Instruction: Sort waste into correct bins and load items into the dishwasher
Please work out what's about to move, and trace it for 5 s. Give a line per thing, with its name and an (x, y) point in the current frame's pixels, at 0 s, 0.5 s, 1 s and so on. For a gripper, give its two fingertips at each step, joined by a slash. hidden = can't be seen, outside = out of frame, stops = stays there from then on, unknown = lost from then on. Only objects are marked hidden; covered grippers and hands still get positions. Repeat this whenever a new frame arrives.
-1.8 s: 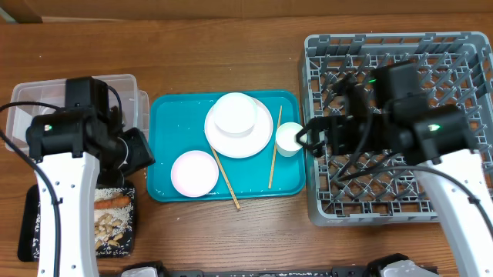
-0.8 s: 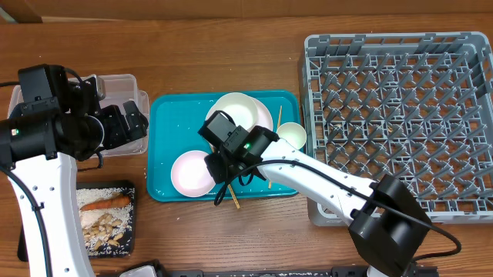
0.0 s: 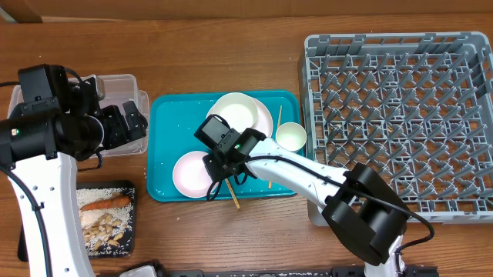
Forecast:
pink bowl: (195, 174) (192, 176) (234, 112) (310, 48) hidden hidden (434, 68) (417, 68) (406, 77) stops
robot's right gripper: (218, 167)/(220, 167) (215, 166)/(215, 166) (253, 97)/(253, 97) (399, 26)/(399, 26) (487, 27)/(487, 27) (462, 61)/(462, 61) (435, 68)/(435, 68) (407, 69)/(413, 67) (375, 71)/(387, 65) (314, 86)/(336, 80) (239, 145)/(259, 140)

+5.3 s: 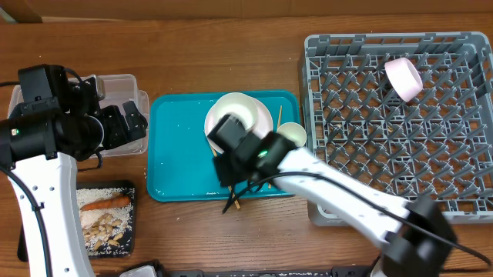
wooden chopstick: (224, 176) (224, 176) (224, 176) (222, 174) (222, 155) (294, 136) (324, 130) hidden hidden hidden hidden
robot's right gripper: (220, 173)/(238, 167) (222, 186)/(236, 181) (226, 185)/(231, 184) (230, 187)/(230, 187) (222, 173)/(222, 173) (302, 145)/(302, 145) (334, 132)/(334, 132) (327, 140)/(339, 140) (307, 140)/(319, 141) (250, 166)/(272, 169) (266, 170)/(278, 172)

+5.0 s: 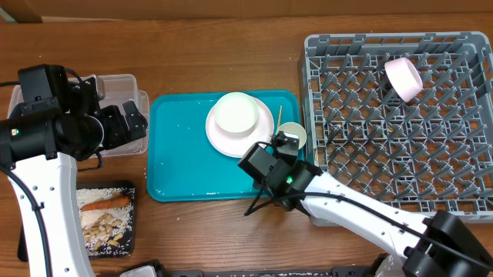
wooden chopstick: (275, 147) (275, 147) (275, 147) (273, 141) (270, 133) (268, 127) hidden hidden hidden (317, 158) (317, 158)
robot's right gripper: (268, 170)/(279, 172) (264, 165)/(275, 167) (267, 170)/(275, 172) (272, 171)/(272, 171) (269, 164)/(269, 164) (275, 144)/(275, 144) (333, 119)/(333, 119) (322, 131)/(322, 131) (316, 135)/(326, 134) (302, 101)/(313, 100) (224, 102)/(239, 97)

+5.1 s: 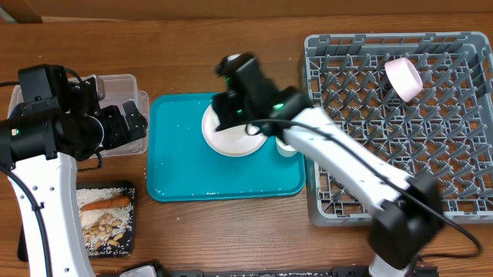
white bowl: (232, 112) (232, 112) (232, 112) (232, 112) (232, 113) (233, 107) (237, 80) (274, 76) (311, 72) (343, 71) (351, 80)
robot's right gripper: (214, 107)/(230, 102) (211, 119)/(226, 114) (209, 126)/(223, 121) (211, 124)/(218, 121) (214, 126)/(218, 125) (215, 119)/(215, 119) (249, 58)/(249, 58) (357, 35)/(357, 35) (345, 52)/(345, 52) (349, 58)/(349, 58) (362, 63)/(363, 63)

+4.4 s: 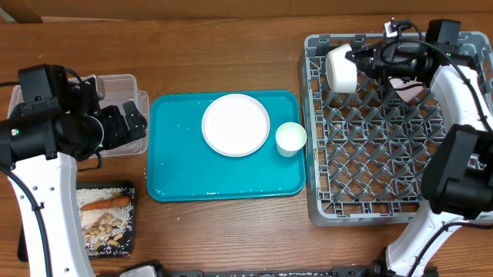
white bowl: (341, 69) (349, 78) (357, 87) stops
pale pink plate: (236, 125) (236, 125) (236, 125) (236, 125) (236, 125) (236, 125) (233, 125) (217, 122) (210, 109) (322, 75) (334, 93)
robot's right gripper: (347, 57)/(347, 57) (359, 62)/(359, 62) (377, 61)/(381, 72) (368, 56)/(379, 62) (244, 111)/(259, 105) (203, 147)/(216, 139) (209, 146)/(213, 144) (200, 146)/(200, 146) (199, 109)/(199, 109) (320, 58)/(320, 58) (325, 75)/(326, 75)

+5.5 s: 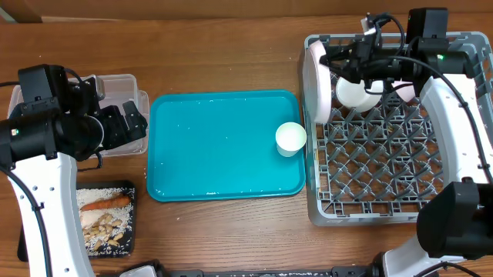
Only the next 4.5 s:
pale pink plate: (317, 82) (315, 92) (328, 88) (330, 100) (322, 112) (319, 116) stops
robot's left gripper: (105, 139)/(145, 122) (105, 138)/(145, 122) (105, 138)/(145, 122) (105, 138)/(145, 122) (105, 139)/(145, 122) (104, 133)/(143, 117) (154, 106)/(188, 93) (257, 119)/(282, 115) (269, 137)/(275, 136) (265, 124)/(265, 124)
robot's right gripper: (321, 62)/(321, 62) (322, 67)/(322, 67) (334, 66)/(334, 66) (337, 75)/(337, 75) (338, 78)/(348, 89) (409, 71)/(421, 87) (415, 83)/(433, 101) (412, 85)/(437, 108) (413, 85)/(438, 109) (408, 88)/(433, 110)

